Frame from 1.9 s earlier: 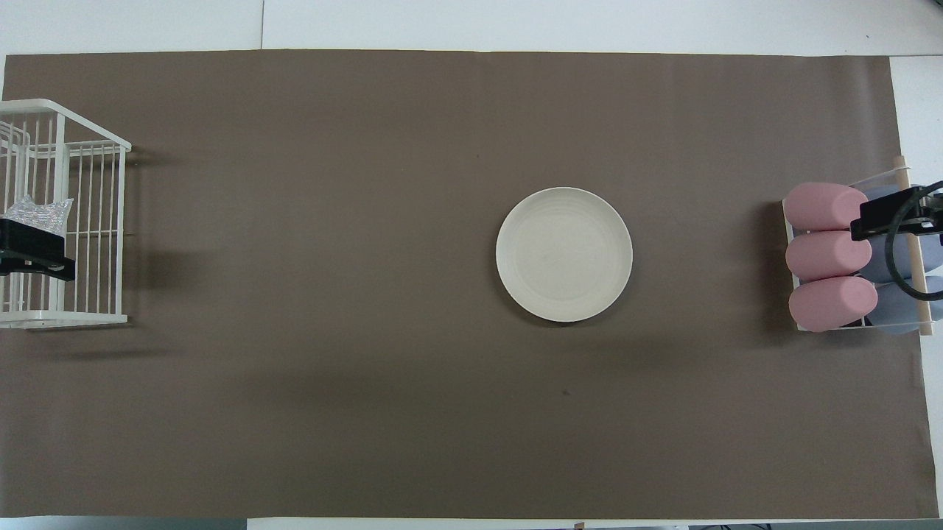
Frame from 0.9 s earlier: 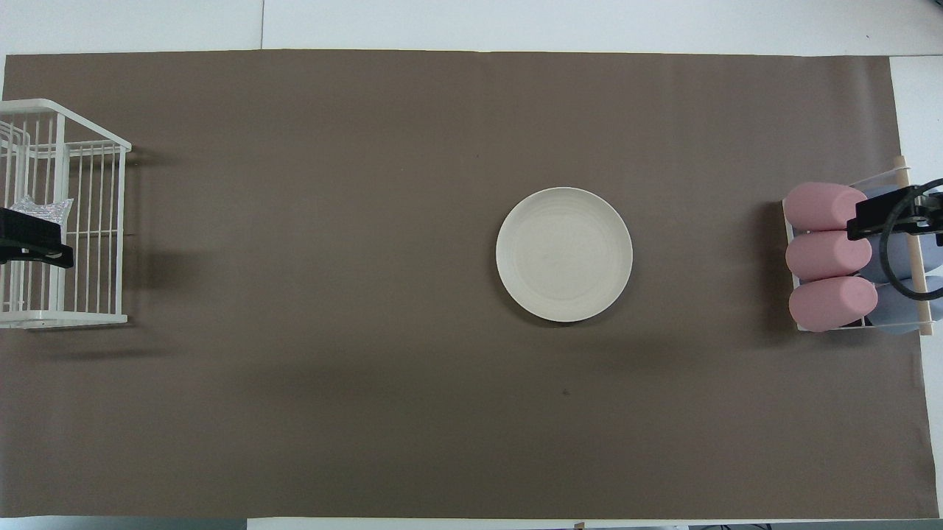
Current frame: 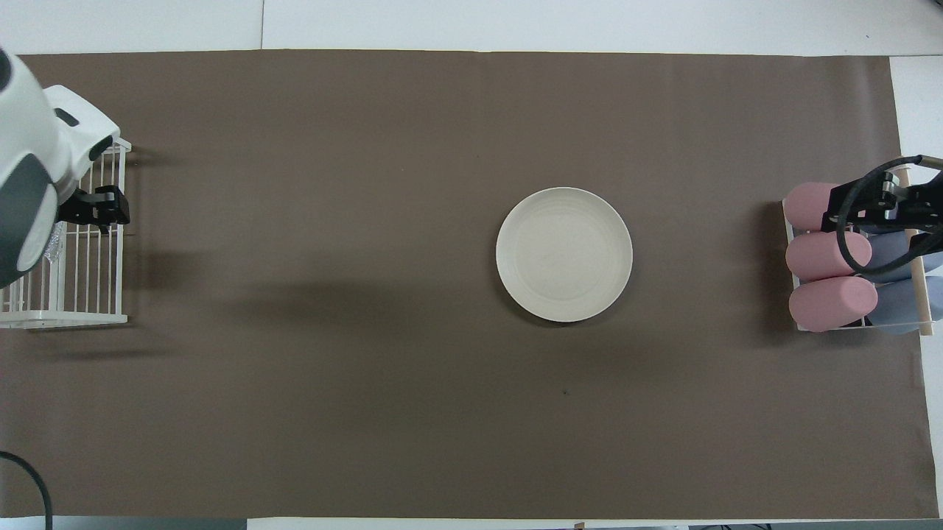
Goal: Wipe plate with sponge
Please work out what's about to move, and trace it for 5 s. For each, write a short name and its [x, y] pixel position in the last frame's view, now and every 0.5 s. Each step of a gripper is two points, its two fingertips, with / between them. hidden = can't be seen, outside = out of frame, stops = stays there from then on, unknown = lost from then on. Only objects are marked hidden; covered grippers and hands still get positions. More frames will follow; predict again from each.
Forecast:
silver mesh sponge: [35, 230] [35, 230] [35, 230] [35, 230] [34, 228] [57, 235] [166, 254] [276, 259] [406, 305] [461, 355] [471, 393]
robot's left gripper: [97, 225]/[5, 228] [96, 206]/[17, 188] [83, 210]/[7, 191] [77, 215]/[7, 198] [62, 213]/[23, 203] [49, 209]/[44, 208] [159, 228]/[155, 229] [254, 230]/[251, 232] [364, 275]/[363, 276] [439, 336]/[438, 337] [447, 371]/[446, 371]
robot's right gripper: [909, 244]/[826, 222] [879, 275]/[803, 229] [799, 317]/[745, 245] [758, 322]/[725, 241] [730, 331]/[697, 250] [731, 331]/[697, 250] [730, 331]/[697, 250] [725, 334]/[691, 253] [720, 336]/[686, 255] [653, 351]/[617, 272] [591, 414]/[549, 336]

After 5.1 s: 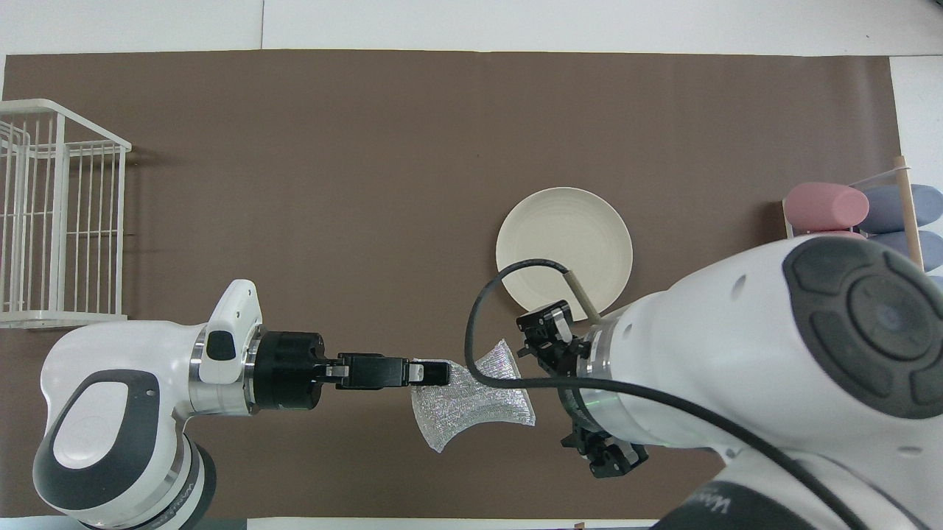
silver mesh sponge: [471, 399] [471, 403] [469, 408] [459, 414] [453, 420] [469, 406] [507, 356] [533, 288] [535, 267] [557, 259] [567, 255]
robot's left gripper: [446, 372]/[446, 372] [447, 375]/[446, 375] [447, 378]/[447, 377] [449, 382]/[448, 382] [451, 390]/[450, 390] [443, 389]/[441, 388] [426, 385]/[421, 385] [402, 377]/[389, 380] [356, 374]/[336, 377] [309, 384]/[275, 381] [274, 384]/[231, 375]
robot's right gripper: [574, 429]/[532, 351] [525, 466]/[491, 383] [505, 442]/[480, 359] [486, 429]/[472, 382] [479, 412]/[475, 400] [483, 415]/[480, 406] [550, 342]/[546, 335] [543, 271]/[540, 265] [546, 267]/[544, 262] [566, 250]/[564, 246] [585, 243]/[582, 238]

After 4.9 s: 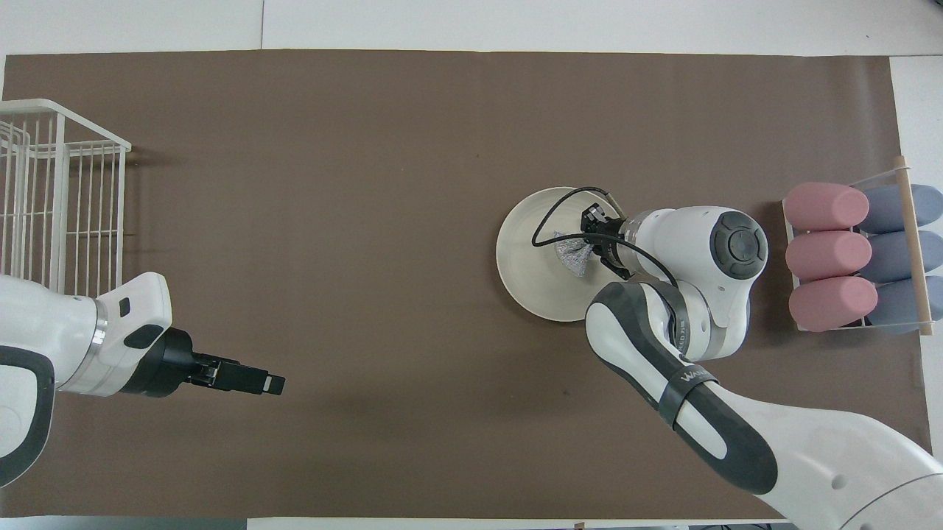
silver mesh sponge: [575, 253] [541, 260] [524, 268] [572, 250] [528, 267] [516, 282] [524, 300] [522, 325] [493, 346] [480, 356] [480, 356]
robot's left gripper: [279, 384]/[237, 375] [265, 381]/[221, 372] [257, 372]/[211, 364] [258, 365]/[209, 363] [258, 356]/[209, 356] [258, 355]/[209, 356] [260, 351]/[212, 356] [296, 318]/[273, 338] [332, 290]/[333, 322] [461, 316]/[447, 352] [477, 326]/[466, 357]
robot's right gripper: [586, 243]/[583, 238] [550, 256]/[547, 251] [539, 258]/[536, 253] [586, 237]/[583, 232] [540, 258]/[537, 254] [531, 267]/[528, 263] [541, 290]/[538, 284] [552, 320]/[548, 312] [513, 354]/[509, 346] stops

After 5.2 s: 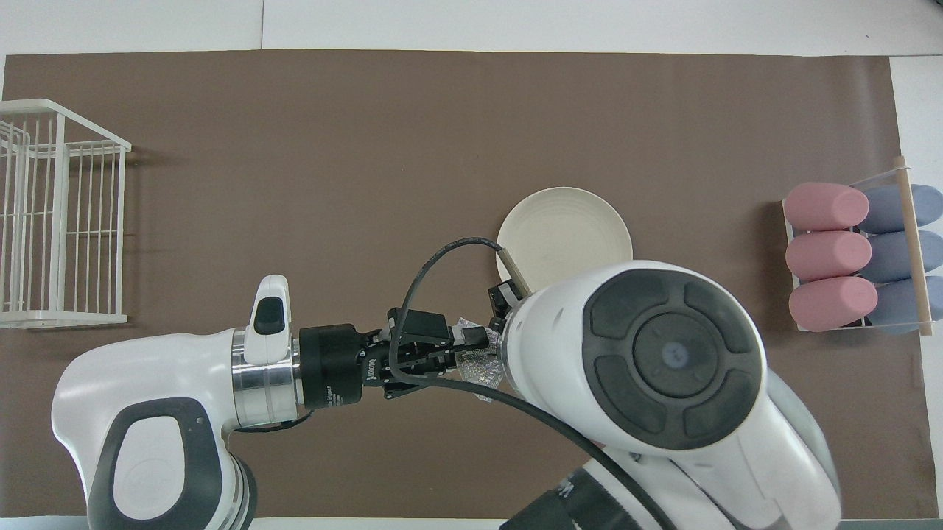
silver mesh sponge: [480, 356] [487, 354] [511, 348] [480, 337] [421, 350] [347, 380] [270, 381] [167, 360] [50, 326] hidden hidden
robot's left gripper: [484, 333]/[476, 353] [485, 344]/[484, 347] [481, 341]/[480, 344] [449, 325]/[448, 328] [387, 341]/[386, 344] [321, 370]/[320, 372] [266, 389]/[264, 390] [156, 357]/[152, 358] [53, 307]/[47, 307] outside outside
robot's right gripper: [517, 350]/[514, 342] [523, 352]/[515, 334] [634, 310]/[577, 255] [745, 250]/[670, 228] [804, 229]/[728, 228] [864, 217]/[783, 225] [912, 228]/[832, 233] [902, 230]/[822, 229] [891, 230]/[813, 229] [907, 222]/[827, 222] [919, 224]/[837, 224]

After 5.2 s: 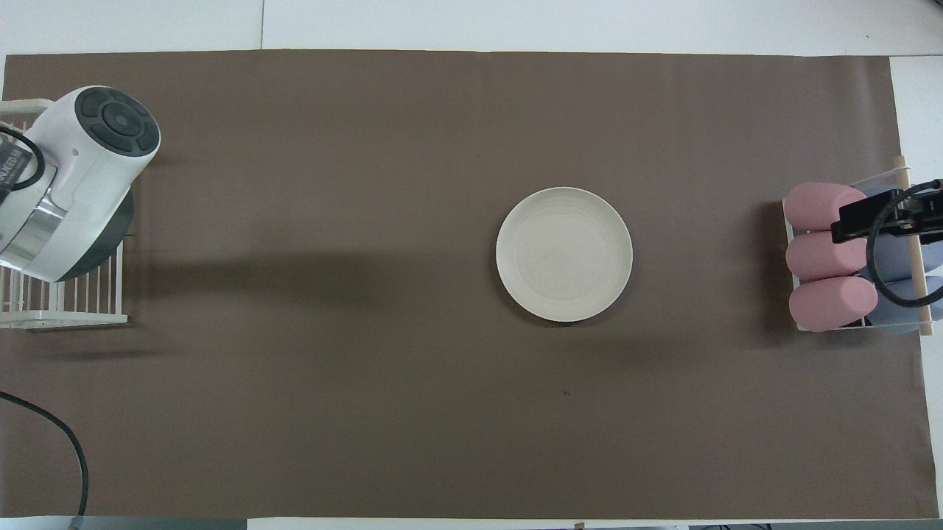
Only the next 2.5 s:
robot's left gripper: [0, 215]/outside [26, 214]/[21, 214] [53, 210]/[4, 209] [71, 208]/outside [108, 207]/[27, 221] [84, 236]/outside

